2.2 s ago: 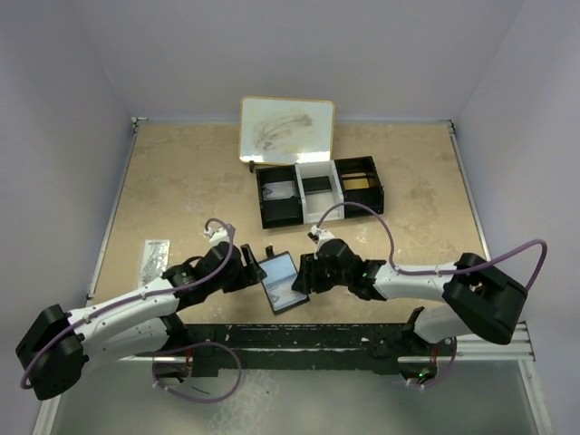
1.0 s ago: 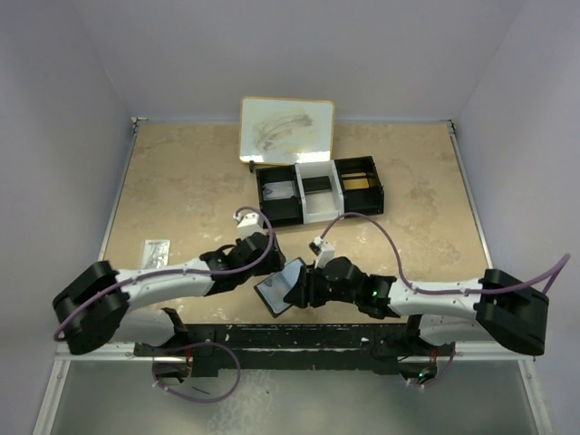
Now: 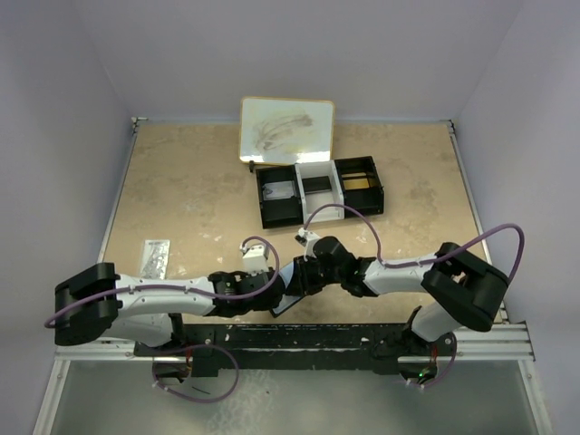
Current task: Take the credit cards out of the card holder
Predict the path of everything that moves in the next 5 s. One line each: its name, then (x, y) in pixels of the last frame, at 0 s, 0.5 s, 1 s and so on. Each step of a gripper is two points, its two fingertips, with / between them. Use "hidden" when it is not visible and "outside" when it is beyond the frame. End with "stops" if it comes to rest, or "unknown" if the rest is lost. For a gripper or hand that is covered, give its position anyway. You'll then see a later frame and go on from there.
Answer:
silver credit card: (283, 292) (284, 291) (285, 289) (286, 288) (286, 288) (288, 287) (289, 286) stops
robot's left gripper: (272, 298)/(278, 297) (271, 295)/(275, 294) (271, 294)/(274, 294) (271, 294)/(274, 293) (268, 284)/(277, 283) (272, 287)/(277, 287) (270, 290)/(273, 289) (268, 290)/(271, 289) (280, 283)/(290, 282) (280, 289)/(287, 288) (282, 289)/(286, 289)
robot's right gripper: (286, 292)/(289, 290) (286, 291)/(288, 290) (291, 289)/(291, 289) (296, 286)/(296, 286) (294, 286)/(297, 285) (292, 284)/(297, 283) (290, 281)/(290, 281) (297, 279)/(297, 279) (297, 279)/(297, 279) (295, 280)/(296, 280) (289, 284)/(290, 284)

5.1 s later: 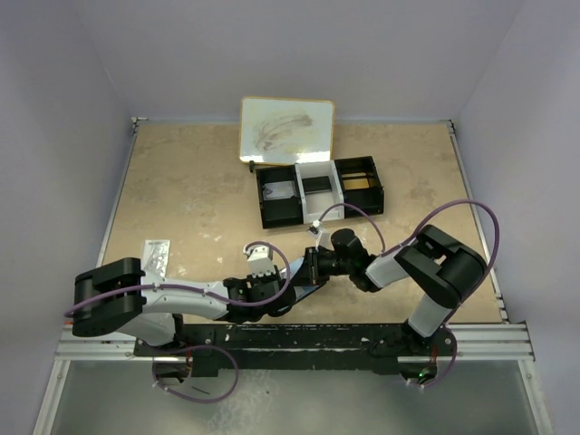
silver credit card: (291, 282) (292, 280) (294, 274) (299, 265) (310, 251) (314, 246) hidden hidden hidden hidden hidden
robot's left gripper: (282, 289)/(285, 289) (281, 289)/(285, 289) (279, 289)/(283, 289) (263, 282)/(281, 279) (230, 244)/(259, 237) (182, 215)/(212, 204) (164, 223)/(195, 212) (152, 225)/(184, 212) (143, 226)/(174, 210) stops
robot's right gripper: (289, 284)/(290, 284) (292, 282)/(292, 282) (299, 277)/(299, 277) (302, 267)/(302, 267) (319, 250)/(319, 250) (310, 218)/(310, 218) (296, 200)/(296, 200) (284, 189)/(284, 189) (282, 186)/(282, 186) (278, 186)/(278, 186) (279, 182)/(279, 182)

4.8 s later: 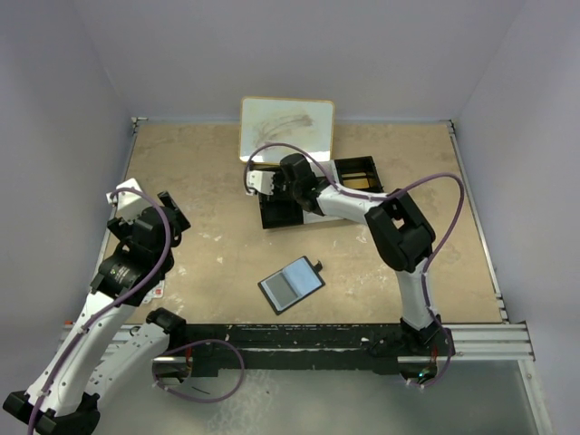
robot's right gripper: (278, 183)/(278, 183) (280, 182)/(280, 182) (279, 188)/(279, 181) (280, 191)/(280, 179) (276, 186)/(278, 179) (278, 196)/(279, 195) (281, 200)/(282, 199) (280, 197)/(281, 197) (278, 201)/(279, 201) (276, 195)/(277, 194) (275, 193)/(280, 191)

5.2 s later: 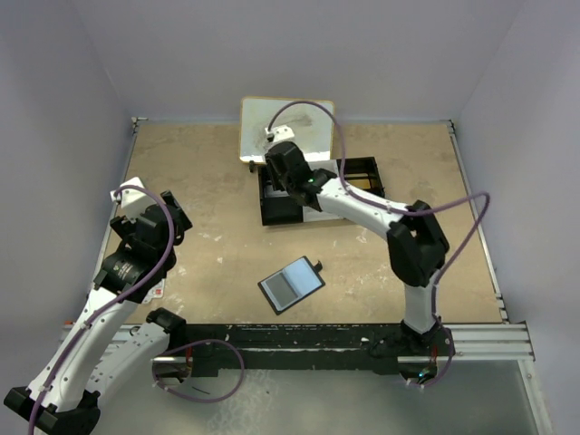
robot's left gripper: (144, 227)/(176, 210) (144, 227)/(175, 211) (145, 227)/(177, 212) (137, 229)/(167, 211) (137, 228)/(168, 211) (137, 229)/(167, 211) (155, 225)/(186, 213) (168, 233)/(197, 220) (166, 234)/(195, 220) (182, 243)/(208, 228) (191, 244)/(217, 229)
robot's right gripper: (276, 176)/(285, 173) (287, 209)/(316, 204) (267, 267)/(291, 257) (264, 297)/(285, 285) (267, 298)/(287, 287) (268, 295)/(289, 283) (270, 291)/(285, 284) (269, 291)/(288, 283) (268, 285)/(284, 279) stops

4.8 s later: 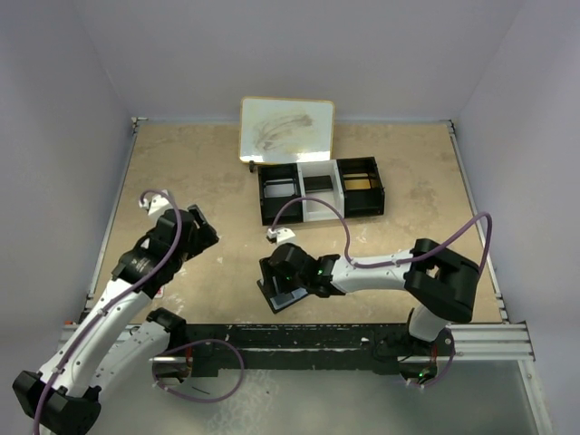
robot's left gripper: (187, 245)/(213, 231) (193, 245)/(218, 231) (193, 246)/(218, 231) (192, 246)/(217, 231) (199, 247)/(223, 233) (208, 256)/(231, 244) (204, 256)/(227, 244) (219, 261)/(239, 249) (238, 277)/(254, 268) (262, 278)/(276, 273) (270, 293)/(284, 289)

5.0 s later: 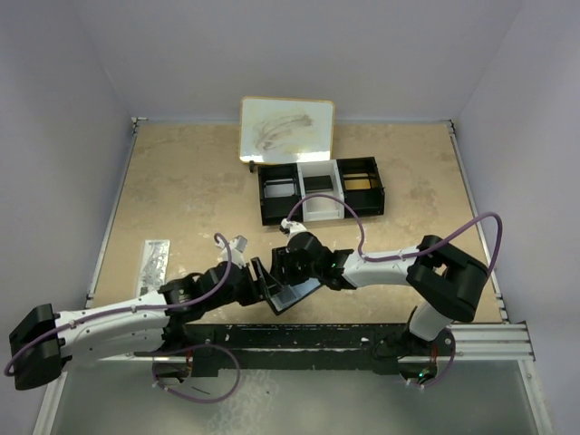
robot's left gripper: (270, 292)/(284, 288) (280, 295)/(293, 290) (279, 297)/(292, 292) (281, 296)/(294, 290) (276, 296)/(289, 290) (276, 296)/(289, 290) (274, 294)/(286, 288) (275, 295)/(288, 288) (275, 295)/(288, 288) (284, 289)/(291, 286) (292, 290)/(297, 287)

